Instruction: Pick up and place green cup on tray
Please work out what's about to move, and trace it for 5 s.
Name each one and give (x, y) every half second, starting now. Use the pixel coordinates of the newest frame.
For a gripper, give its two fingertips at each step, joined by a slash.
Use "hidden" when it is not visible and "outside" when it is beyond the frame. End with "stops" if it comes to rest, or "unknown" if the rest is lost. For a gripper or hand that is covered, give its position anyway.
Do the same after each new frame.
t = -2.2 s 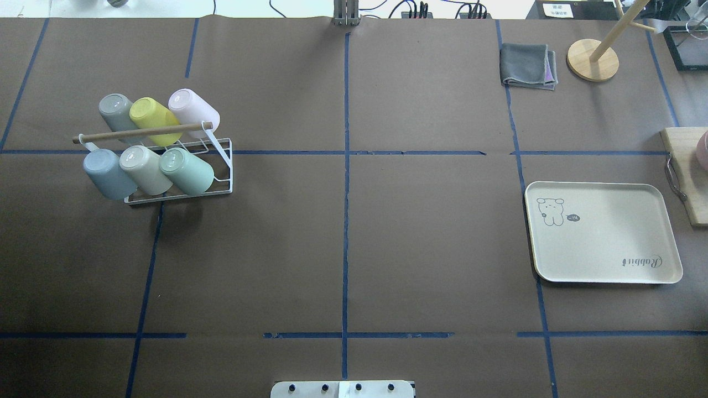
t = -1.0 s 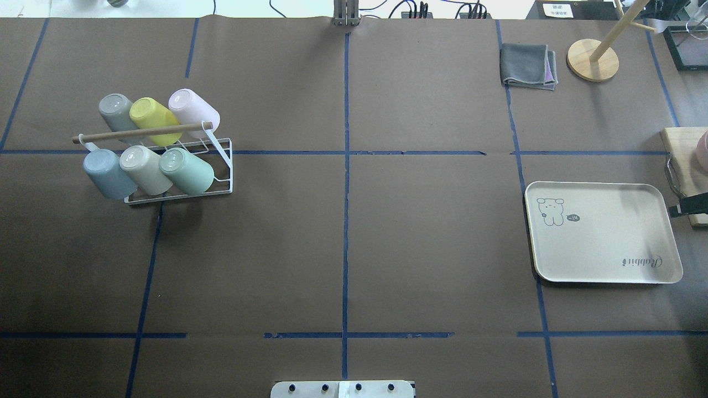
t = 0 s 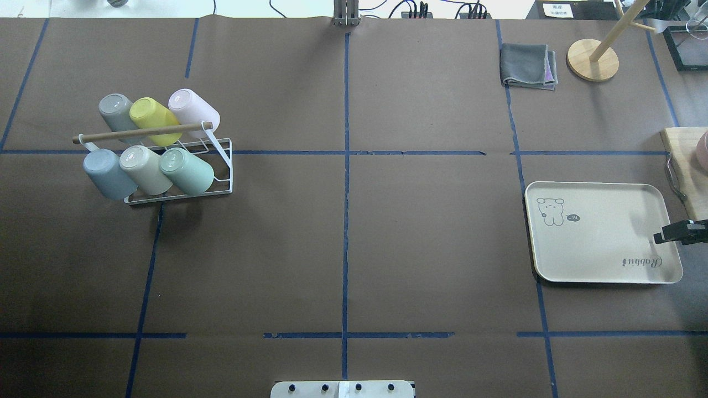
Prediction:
cream rabbit tray: (603, 232) (603, 232) (601, 232) (595, 230) (568, 209) (485, 174) (413, 170) (386, 191) (359, 213) (344, 227) (347, 228)
robot's right gripper: (655, 241)/(679, 242) (661, 245)/(680, 246) (667, 245)/(671, 245) (660, 240)/(661, 240) (639, 220)/(640, 220) (557, 191)/(558, 191) (458, 196)/(459, 196) (412, 229)/(414, 229) (410, 240)/(412, 240) (415, 241)/(417, 241) (416, 242)/(419, 242)

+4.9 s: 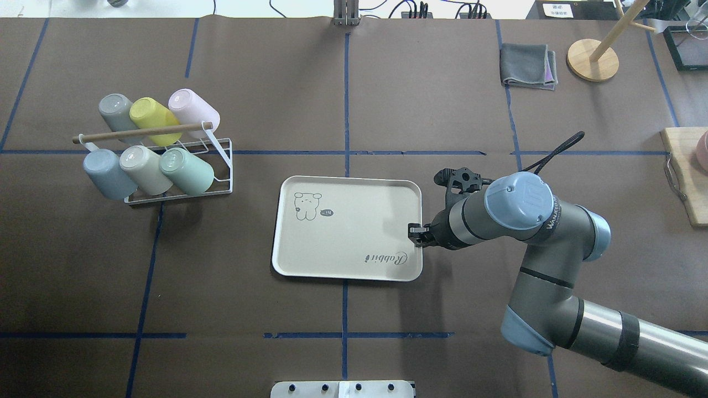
robot's left gripper: outside outside outside outside outside outside outside outside outside (46, 11)/(81, 54) (121, 40)/(144, 98)
robot's right gripper: (417, 242)/(419, 242) (410, 236)/(426, 239) (433, 207)/(472, 210) (547, 185)/(588, 175) (696, 194)/outside outside outside outside outside stops

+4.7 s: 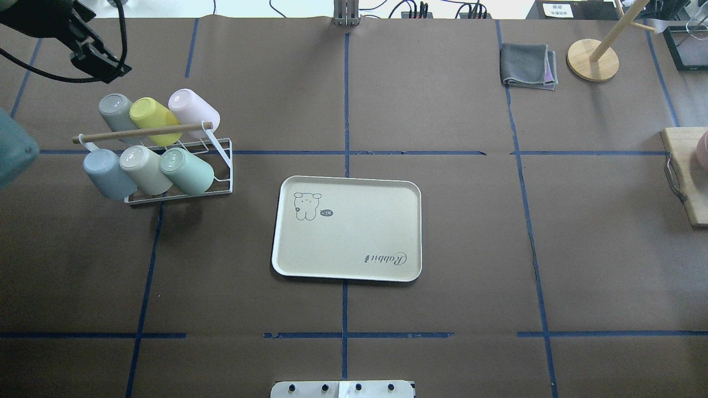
robot's left gripper: (89, 19)/(122, 68) (140, 63)/(148, 123) (173, 105)/(153, 156) (179, 127)/(143, 166) (189, 141)/(151, 174) (192, 150)/(156, 183) (199, 149)/(165, 181) (202, 149)/(170, 180) (199, 152)/(168, 182) (198, 153)/(170, 181) (194, 152)/(172, 174)

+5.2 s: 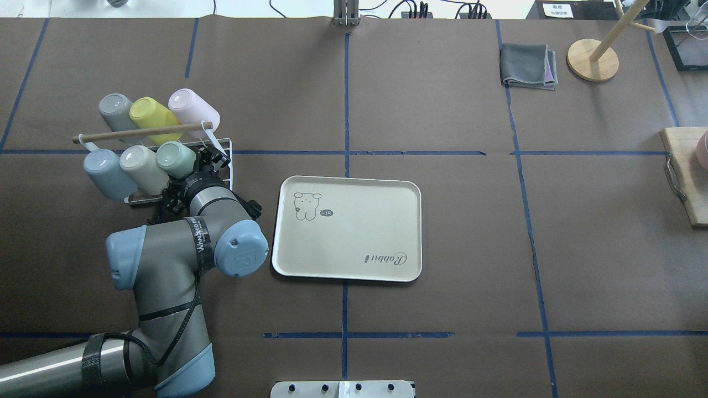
green cup: (181, 164) (167, 151) (143, 136) (143, 131) (161, 134) (191, 139) (232, 146) (274, 153) (300, 163) (321, 175) (339, 184)
robot's left gripper: (194, 150)/(172, 172) (182, 140)/(159, 163) (166, 126)/(142, 152) (153, 114)/(142, 149) (170, 119)/(182, 157) (203, 123)/(230, 155) (244, 124)/(276, 144) (279, 139)/(308, 155) (299, 160)/(325, 176) (318, 165)/(342, 183) (334, 168)/(358, 186)

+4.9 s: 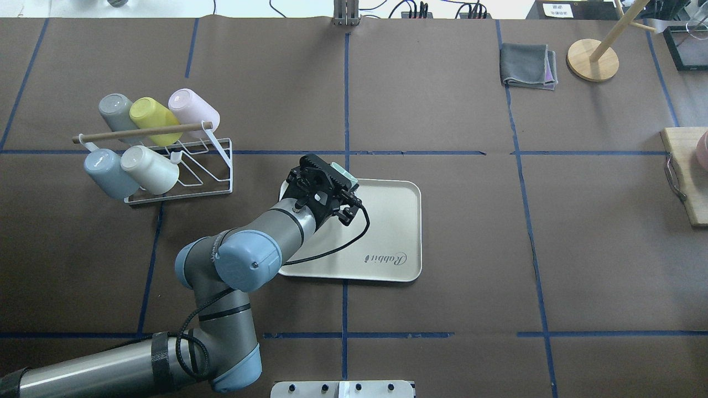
green cup: (337, 184) (343, 186) (348, 188) (346, 199) (346, 202) (346, 201) (346, 201) (344, 205) (340, 205) (332, 210) (332, 210)
robot's left gripper: (331, 168)/(355, 186) (344, 171)/(366, 189) (340, 180)/(363, 200) (341, 188)/(364, 209) (343, 186)/(366, 208) (340, 186)/(366, 210) (338, 185)/(364, 209) (337, 185)/(365, 211) (331, 175)/(361, 204) (317, 162)/(346, 193) (289, 139)/(317, 172)

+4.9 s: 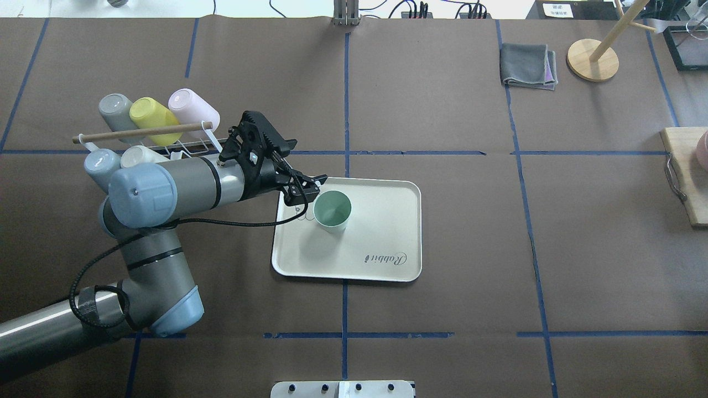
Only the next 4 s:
robot's left gripper: (297, 144)/(325, 177) (256, 118)/(282, 159) (161, 77)/(184, 130) (75, 66)/(102, 114) outside outside outside outside outside

